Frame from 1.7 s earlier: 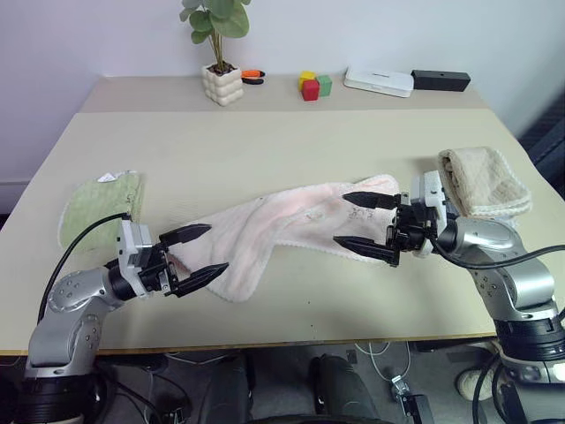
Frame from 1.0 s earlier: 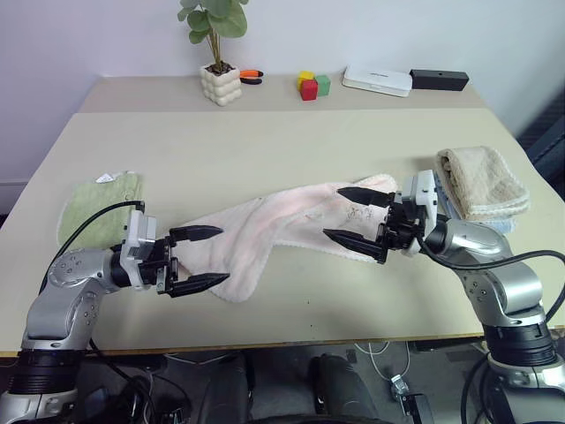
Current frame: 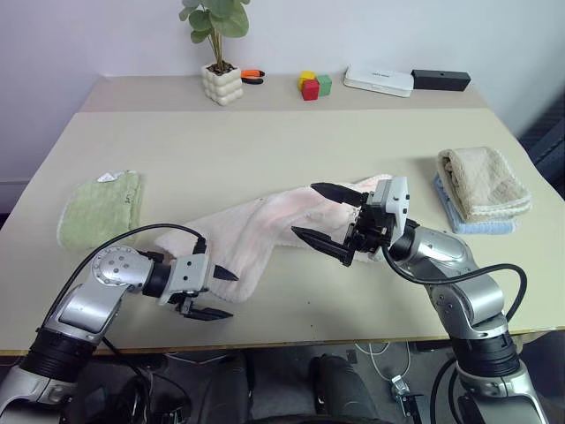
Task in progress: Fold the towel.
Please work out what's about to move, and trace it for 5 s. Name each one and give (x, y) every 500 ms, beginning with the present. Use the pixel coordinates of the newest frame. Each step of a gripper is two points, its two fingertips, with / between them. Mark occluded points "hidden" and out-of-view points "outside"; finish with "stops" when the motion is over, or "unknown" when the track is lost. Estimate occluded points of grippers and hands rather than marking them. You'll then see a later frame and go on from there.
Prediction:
pink towel: (279, 226) (283, 224) (288, 222) (288, 223) (284, 224) (280, 225) (276, 227) (272, 224) (264, 179) (262, 73) (270, 173)
left gripper: (238, 279)/(234, 315) (223, 265)/(223, 289) (207, 250)/(212, 262) (194, 249)/(200, 256) (191, 257)/(197, 264) (190, 263)/(196, 270) (190, 269)/(195, 276) (186, 236)/(192, 242) (165, 127)/(170, 131) (126, 42)/(131, 48) (135, 169)/(140, 175)
right gripper: (310, 185)/(290, 227) (348, 177)/(324, 206) (386, 168)/(357, 184) (400, 157)/(373, 180) (399, 151)/(379, 186) (387, 156)/(375, 192) (374, 164)/(368, 187) (366, 173)/(365, 177) (381, 121)/(379, 125) (414, 60)/(412, 65) (407, 194)/(406, 201)

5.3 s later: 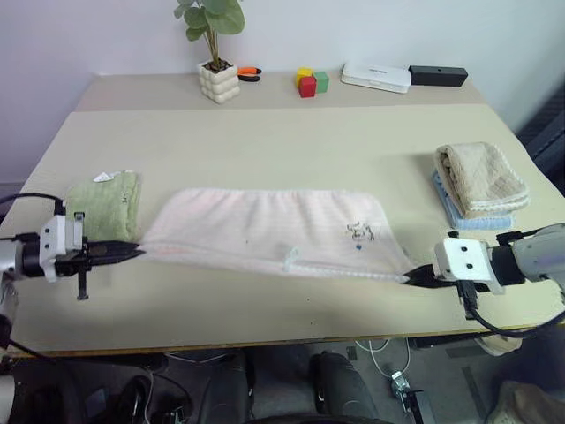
pink towel: (275, 232) (275, 234) (270, 223) stops
left gripper: (140, 246)/(146, 252) (139, 230)/(146, 236) (146, 201)/(151, 207) (146, 195)/(152, 200) (155, 195)/(163, 202) (147, 165)/(176, 191) (175, 130)/(180, 131) (222, 180)/(226, 180) (190, 180)/(194, 181) (179, 158)/(206, 164) (212, 178)/(229, 207)
right gripper: (403, 275)/(403, 283) (396, 251)/(395, 258) (376, 195)/(376, 201) (364, 193)/(365, 197) (360, 190)/(361, 195) (371, 170)/(358, 206) (347, 137)/(343, 140) (340, 187)/(335, 190) (369, 201)/(365, 203) (388, 175)/(360, 177) (373, 204)/(377, 218)

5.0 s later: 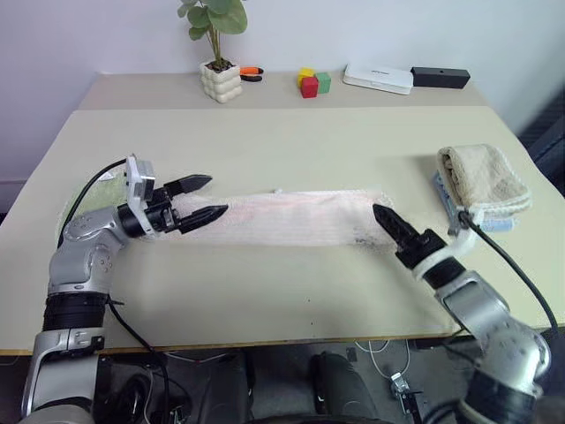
pink towel: (269, 218) (269, 218) (269, 218) (273, 217) (304, 220) (283, 220) (270, 221) (267, 223) stops
left gripper: (212, 178)/(229, 207) (219, 191)/(225, 224) (213, 191)/(222, 225) (209, 189)/(222, 223) (206, 184)/(219, 218) (201, 185)/(214, 220) (199, 188)/(213, 224) (199, 191)/(214, 226) (201, 186)/(216, 222) stops
right gripper: (373, 204)/(377, 218) (379, 227)/(380, 240) (380, 210)/(385, 230) (383, 216)/(384, 223) (398, 212)/(400, 219) (342, 209)/(343, 213) (297, 220)/(294, 227) (285, 223)/(268, 238) (313, 170)/(296, 185) (306, 201)/(303, 204) (305, 200)/(289, 216)

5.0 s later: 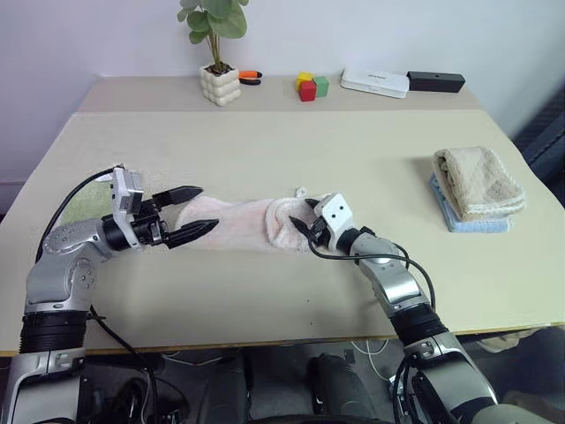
pink towel: (267, 225) (267, 225) (267, 225) (267, 225) (272, 223) (278, 220) (293, 222) (307, 223) (316, 224) stops
left gripper: (203, 189)/(219, 221) (203, 218)/(222, 230) (200, 226)/(206, 244) (193, 230)/(191, 255) (201, 213)/(200, 230) (209, 196)/(209, 204) (255, 202)/(256, 205) (313, 224)/(314, 227) (348, 232)/(352, 237) (344, 207)/(359, 227) (317, 187)/(323, 193)
right gripper: (305, 200)/(289, 216) (321, 170)/(292, 193) (331, 178)/(310, 211) (338, 185)/(323, 227) (352, 189)/(337, 230) (367, 194)/(350, 233) (378, 198)/(360, 235) (393, 199)/(372, 236) (401, 194)/(377, 229) (399, 162)/(370, 192) (352, 165)/(342, 173)

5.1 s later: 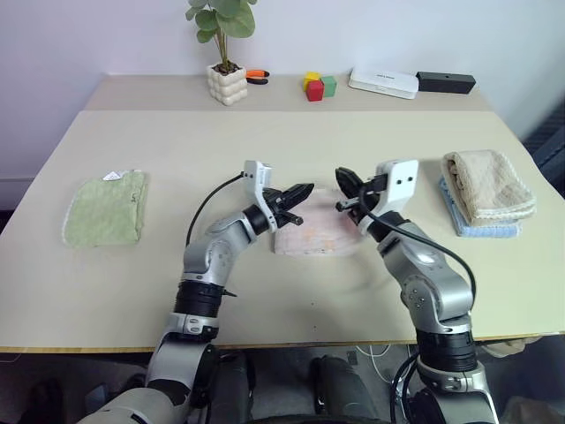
pink towel: (318, 222) (315, 225) (314, 225) (310, 223) (310, 223) (310, 223) (312, 222) (321, 222) (330, 221) (301, 192) (228, 152)
left gripper: (311, 184)/(314, 185) (298, 197)/(302, 199) (290, 190)/(298, 192) (255, 157)/(282, 160) (262, 186)/(275, 192) (270, 224)/(262, 231) (286, 230)/(276, 239) (308, 219)/(297, 232) (309, 223)/(305, 228) (278, 195)/(276, 200) (215, 154)/(216, 159)
right gripper: (340, 168)/(335, 170) (343, 205)/(338, 208) (364, 204)/(355, 207) (395, 184)/(362, 182) (383, 179)/(351, 192) (366, 178)/(343, 209) (368, 177)/(343, 208) (367, 175)/(342, 207) (369, 173)/(343, 206) (383, 193)/(362, 229) (366, 189)/(347, 224)

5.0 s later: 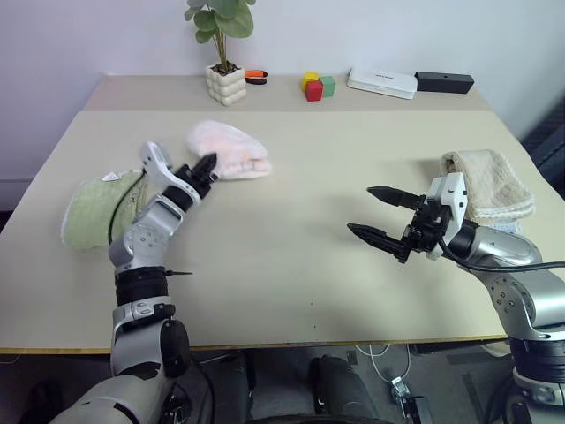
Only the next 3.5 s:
pink towel: (228, 152) (152, 125) (92, 132) (85, 181) (91, 204) stops
left gripper: (215, 154)/(216, 159) (145, 112)/(147, 118) (87, 121)/(89, 127) (79, 183)/(82, 190) (90, 225)/(93, 234) (110, 247)/(117, 257) (178, 234)/(204, 244) (212, 180)/(236, 203)
right gripper: (366, 189)/(347, 224) (363, 190)/(345, 226) (359, 189)/(344, 224) (365, 188)/(352, 224) (362, 187)/(349, 223) (361, 186)/(349, 221) (365, 180)/(355, 218) (376, 177)/(362, 214)

